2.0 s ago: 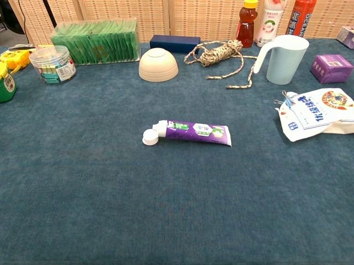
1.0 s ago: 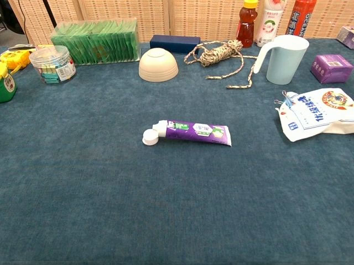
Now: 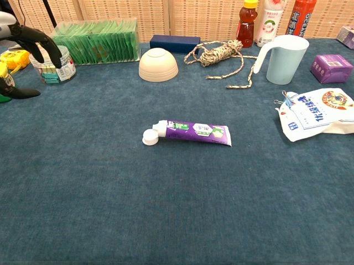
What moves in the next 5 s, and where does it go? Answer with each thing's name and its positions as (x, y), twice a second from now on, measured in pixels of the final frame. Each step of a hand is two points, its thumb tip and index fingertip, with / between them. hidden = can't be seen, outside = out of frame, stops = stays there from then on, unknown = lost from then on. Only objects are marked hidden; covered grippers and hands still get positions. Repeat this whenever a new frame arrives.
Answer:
purple toothpaste tube with white flip cap: (189, 132) (189, 132) (189, 132) (189, 132) (187, 132) (160, 116) (89, 81) (101, 99) (108, 117) (110, 121) (110, 121)
left robot hand: (39, 93)/(59, 67) (98, 114)/(119, 88) (141, 130)/(158, 106) (166, 140)/(178, 118) (169, 141)/(177, 121) (143, 121)/(151, 104) (79, 82)/(86, 65) (95, 98)/(105, 80) (103, 107)/(123, 81) (97, 123)/(121, 100) (111, 132)/(131, 114)

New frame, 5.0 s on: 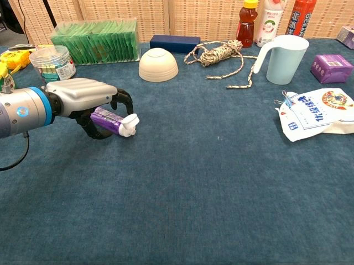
purple toothpaste tube with white flip cap: (110, 121) (113, 118) (109, 120) (104, 125) (102, 126) (103, 127) (108, 122) (113, 106) (128, 86) (155, 67) (175, 63)
left robot hand: (111, 132)/(131, 114) (128, 126)/(144, 108) (117, 130)/(129, 113) (116, 131)/(126, 116) (117, 132)/(124, 118) (118, 132)/(126, 118) (122, 128)/(130, 113) (128, 110)/(136, 96) (143, 91)/(154, 77) (171, 74)/(184, 59) (192, 70)/(205, 55)

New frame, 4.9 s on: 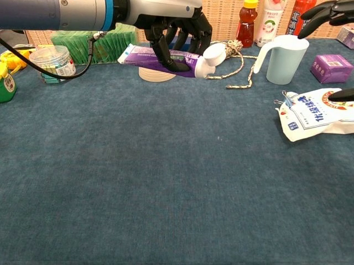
purple toothpaste tube with white flip cap: (171, 61) (191, 68) (199, 70) (204, 71) (204, 71) (207, 72) (210, 69) (206, 68) (203, 65) (200, 65) (189, 57)
left robot hand: (189, 68)/(201, 54) (207, 75)/(220, 62) (214, 77)/(226, 64) (219, 77)/(230, 65) (220, 78)/(231, 66) (222, 79)/(233, 67) (225, 76)/(235, 64) (218, 75)/(230, 63) (220, 71)/(230, 59) (215, 71)/(225, 58) (205, 62)/(215, 50)
right robot hand: (330, 98)/(299, 36) (304, 98)/(274, 32) (291, 108)/(260, 41) (285, 116)/(255, 57) (284, 119)/(255, 62) (279, 119)/(250, 59) (276, 123)/(247, 65) (278, 126)/(251, 69) (273, 130)/(247, 78) (291, 116)/(270, 55) (303, 92)/(298, 31)

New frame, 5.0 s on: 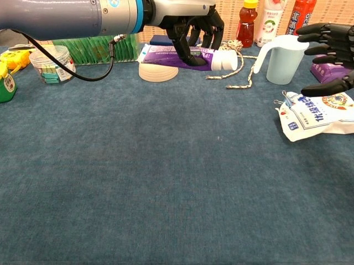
purple toothpaste tube with white flip cap: (189, 57) (199, 54) (204, 50) (202, 48) (216, 54) (225, 56) (228, 56) (232, 57) (234, 57) stops
left robot hand: (205, 62)/(215, 50) (214, 58)/(224, 45) (220, 55)/(230, 41) (219, 53)/(229, 39) (234, 59)/(243, 44) (243, 61)/(251, 47) (247, 61)/(254, 47) (252, 61)/(258, 47) (254, 62)/(260, 48) (255, 62)/(261, 48) (257, 60)/(263, 46)
right robot hand: (303, 92)/(298, 31) (346, 15)/(321, 6) (350, 0)/(315, 0) (329, 0)/(292, 0) (308, 0)/(277, 0) (298, 0)/(270, 0) (299, 0)/(268, 0) (312, 0)/(273, 0) (317, 0)/(275, 0) stops

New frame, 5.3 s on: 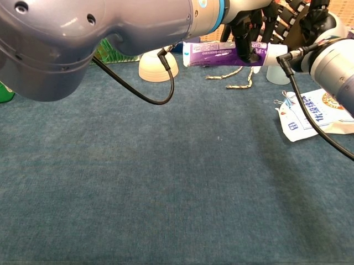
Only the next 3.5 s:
purple toothpaste tube with white flip cap: (236, 54) (227, 57) (199, 76) (191, 111) (195, 130) stops
left robot hand: (258, 58)/(265, 44) (248, 61)/(254, 47) (219, 80)/(227, 66) (197, 107)/(206, 93) (182, 99)/(210, 67) (128, 65)/(147, 48) outside outside
right robot hand: (319, 0)/(278, 0) (323, 0)/(280, 0) (344, 0)/(296, 0) (353, 0)/(311, 0) (353, 17)/(327, 0) (330, 60)/(341, 1) outside outside

